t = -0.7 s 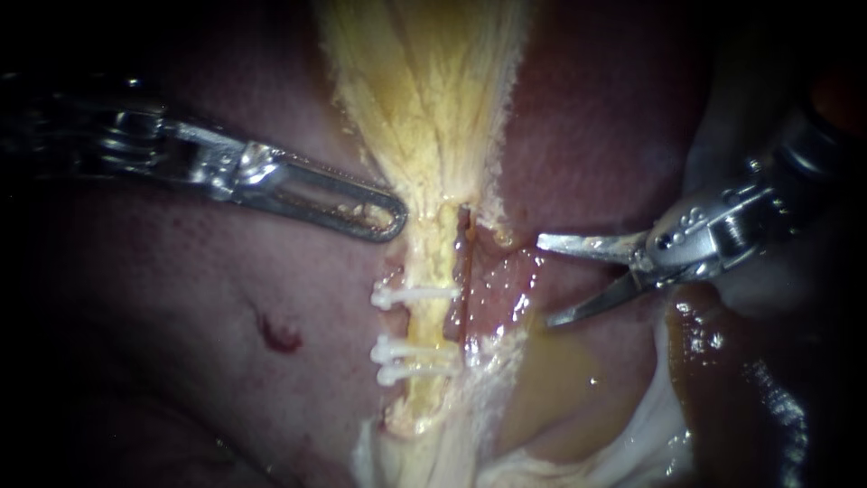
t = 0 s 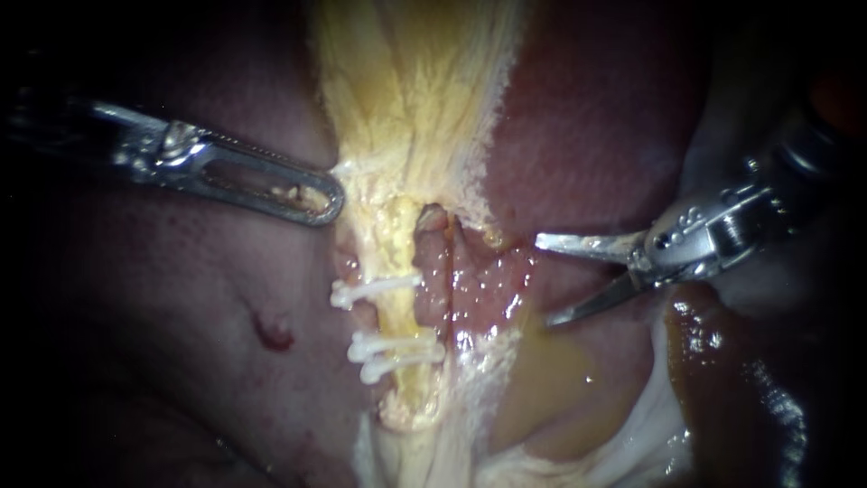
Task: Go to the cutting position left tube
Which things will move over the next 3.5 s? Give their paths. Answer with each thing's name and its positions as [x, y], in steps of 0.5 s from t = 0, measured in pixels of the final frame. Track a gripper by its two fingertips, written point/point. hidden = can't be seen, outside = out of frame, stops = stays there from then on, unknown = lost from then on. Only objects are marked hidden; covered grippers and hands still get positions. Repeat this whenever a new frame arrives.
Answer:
right gripper: [536, 241]/[543, 324] [472, 271]/[476, 350] [417, 294]/[416, 369] [394, 287]/[388, 361] [370, 294]/[368, 364] [345, 297]/[347, 367] [320, 301]/[326, 371] [305, 304]/[313, 373]

